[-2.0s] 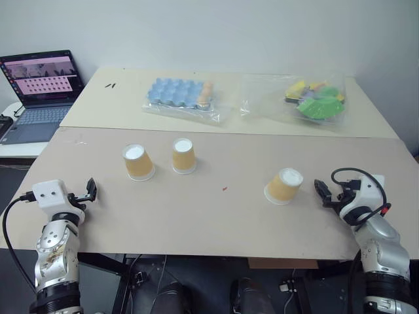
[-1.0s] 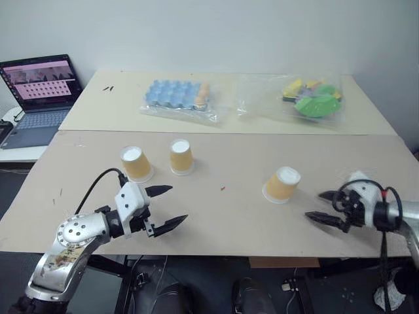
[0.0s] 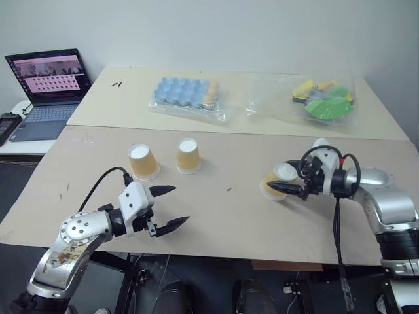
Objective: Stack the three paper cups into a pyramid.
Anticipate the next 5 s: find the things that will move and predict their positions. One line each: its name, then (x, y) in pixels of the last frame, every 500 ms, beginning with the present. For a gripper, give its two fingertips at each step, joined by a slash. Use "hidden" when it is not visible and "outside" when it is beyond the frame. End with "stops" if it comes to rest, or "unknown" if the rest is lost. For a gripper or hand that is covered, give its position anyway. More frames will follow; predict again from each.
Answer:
tan paper cup: (278, 182) (263, 180) (216, 182) (213, 187) (215, 188) stops
tan paper cup: (185, 156) (185, 156) (185, 156) (185, 156) (185, 156) (185, 156) (185, 156) (191, 153) (192, 152) (194, 151) (194, 150)
tan paper cup: (140, 163) (140, 163) (140, 163) (140, 163) (140, 163) (140, 163) (140, 163) (142, 162) (145, 159) (149, 157) (152, 155)
left gripper: (176, 188)/(190, 217) (175, 189)/(189, 218) (173, 190)/(187, 218) (171, 190)/(186, 218) (167, 189)/(184, 216) (152, 183)/(170, 205) (174, 155)/(192, 174) (182, 138)/(204, 152) (185, 135)/(207, 148) (189, 133)/(209, 144) (192, 131)/(212, 140)
right gripper: (266, 183)/(283, 163) (254, 179)/(268, 161) (210, 185)/(218, 161) (208, 187)/(215, 163) (221, 172)/(230, 149) (231, 168)/(244, 148) (240, 163)/(254, 144) (245, 166)/(260, 148) (244, 175)/(257, 155) (243, 179)/(256, 158) (243, 181)/(256, 160)

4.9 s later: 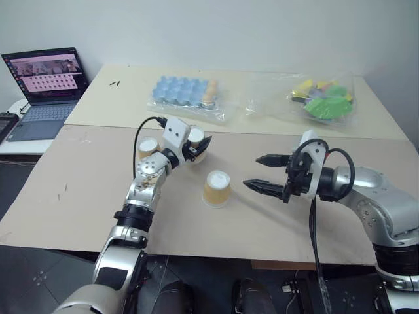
tan paper cup: (216, 189) (217, 189) (218, 188) (220, 187) (224, 184) stops
tan paper cup: (194, 146) (193, 164) (192, 182) (193, 191) (194, 185) stops
left gripper: (192, 127)/(212, 136) (195, 145)/(212, 157) (198, 163)/(212, 179) (201, 172)/(213, 191) (203, 167)/(216, 189) (195, 161)/(209, 187) (173, 142)/(196, 162) (150, 135)/(177, 150) (146, 136)/(172, 150) (142, 137)/(166, 150) (146, 133)/(166, 143)
right gripper: (243, 181)/(255, 160) (244, 181)/(257, 160) (245, 181)/(259, 160) (246, 181)/(260, 160) (247, 180)/(262, 160) (246, 183)/(259, 161) (239, 189)/(249, 164) (239, 190)/(247, 164) (240, 189)/(249, 163) (242, 188)/(251, 162) (242, 187)/(252, 161)

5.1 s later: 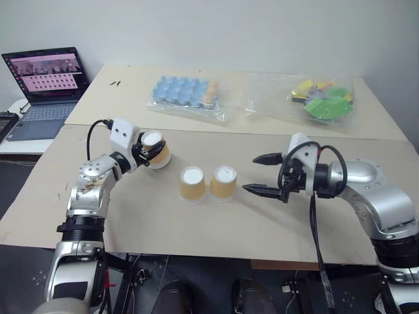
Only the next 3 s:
tan paper cup: (156, 150) (213, 138) (214, 149) (212, 158) stops
left gripper: (147, 132)/(166, 141) (212, 112)/(226, 135) (213, 124)/(227, 147) (213, 135)/(225, 158) (218, 135)/(227, 160) (174, 115)/(192, 130) (110, 114)/(138, 113)
right gripper: (242, 186)/(252, 161) (246, 189)/(259, 167) (249, 188)/(262, 165) (249, 186)/(263, 164) (249, 186)/(263, 164) (255, 182)/(272, 163) (266, 173)/(286, 157)

